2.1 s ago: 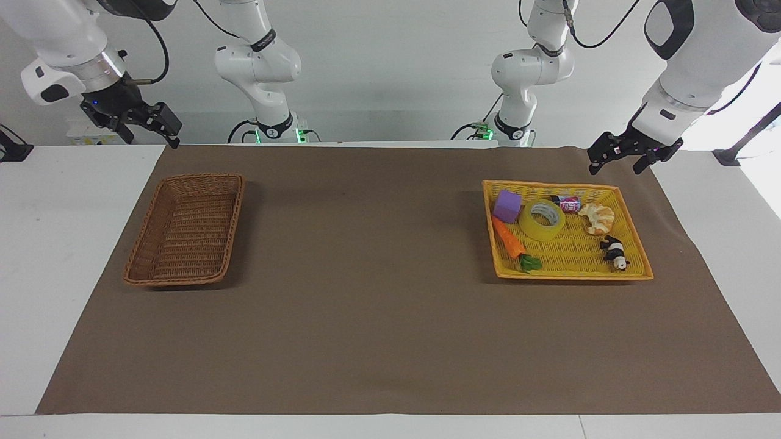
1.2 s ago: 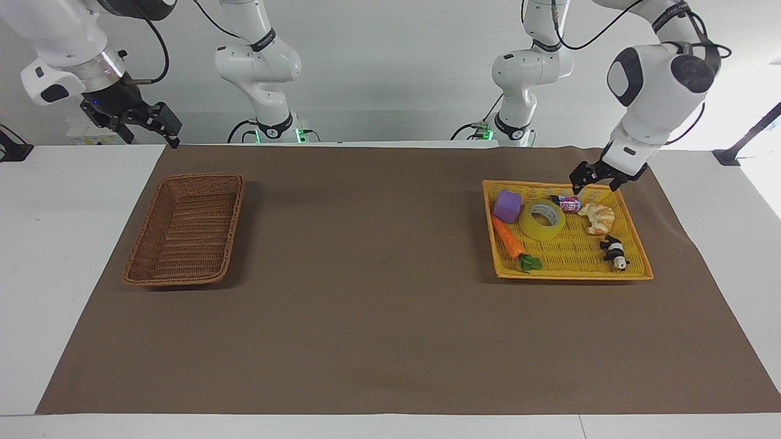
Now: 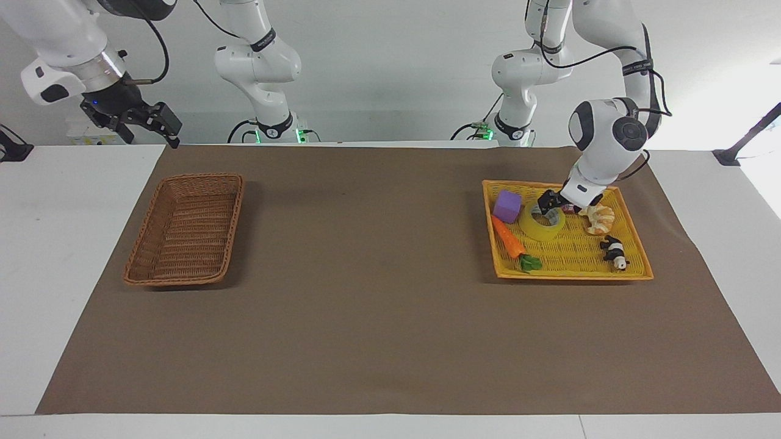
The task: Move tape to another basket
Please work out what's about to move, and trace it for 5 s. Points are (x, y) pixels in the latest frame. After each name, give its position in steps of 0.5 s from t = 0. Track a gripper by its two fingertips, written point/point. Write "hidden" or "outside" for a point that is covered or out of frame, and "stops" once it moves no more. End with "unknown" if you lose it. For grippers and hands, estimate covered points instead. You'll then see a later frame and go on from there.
yellow tape roll: (542, 220) (542, 220) (542, 220) (542, 220) (547, 217) (507, 213) (443, 202) (417, 195) stops
left gripper: (174, 146)/(131, 143) (174, 146)/(131, 143) (174, 146)/(131, 143) (174, 146)/(131, 143) (174, 146)/(131, 143) (174, 146)/(131, 143) (174, 146)/(131, 143) (175, 146)/(132, 143) (217, 133)/(175, 145) (329, 153)/(300, 178) (396, 167)/(372, 191)
right gripper: (539, 212)/(563, 211) (537, 216)/(560, 213) (537, 217)/(558, 216) (541, 218)/(555, 219) (551, 213)/(558, 220) (511, 207)/(517, 217) (448, 194)/(454, 205) (422, 187)/(428, 199) stops

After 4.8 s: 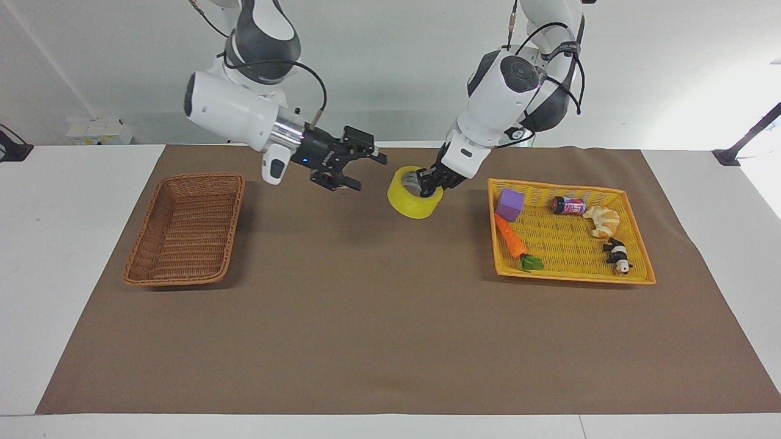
yellow tape roll: (415, 193) (415, 193) (415, 193) (415, 192) (415, 191) (416, 191) (416, 191) (402, 193) (300, 200) (229, 202) (203, 205)
left gripper: (386, 162)/(360, 188) (414, 174)/(390, 196) (412, 177)/(390, 201) (411, 178)/(390, 201) (412, 178)/(392, 201) (412, 182)/(393, 198) (411, 184)/(395, 196) (395, 186)/(384, 196) (291, 192)/(281, 201) (220, 195)/(210, 202) (193, 198)/(184, 205)
right gripper: (420, 184)/(426, 196) (420, 184)/(426, 196) (420, 184)/(426, 196) (420, 183)/(426, 195) (420, 183)/(426, 195) (420, 183)/(426, 195) (420, 183)/(427, 196) (433, 181)/(460, 180) (518, 193)/(552, 185) (575, 196)/(612, 192) (595, 195)/(634, 193)

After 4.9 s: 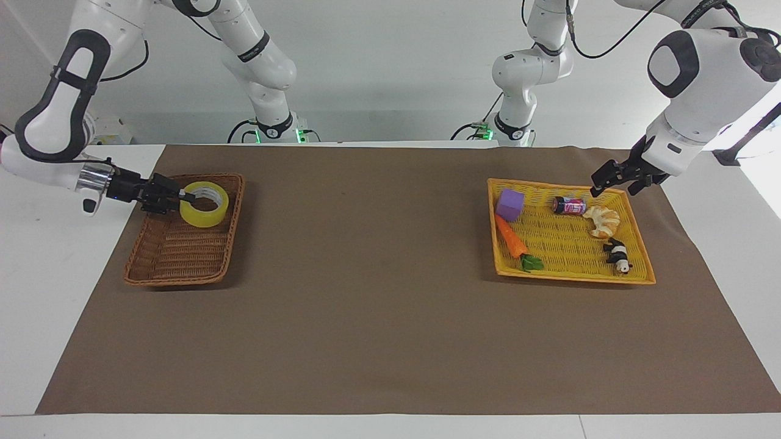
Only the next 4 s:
yellow tape roll: (204, 205) (199, 205) (196, 205) (196, 209) (192, 216) stops
left gripper: (194, 198)/(184, 205) (191, 198)/(182, 205) (189, 198)/(180, 206) (189, 201)/(177, 211) (181, 201)/(156, 221) (185, 186)/(145, 204) (174, 154)/(129, 157) (181, 161)/(132, 163) (176, 150)/(127, 151)

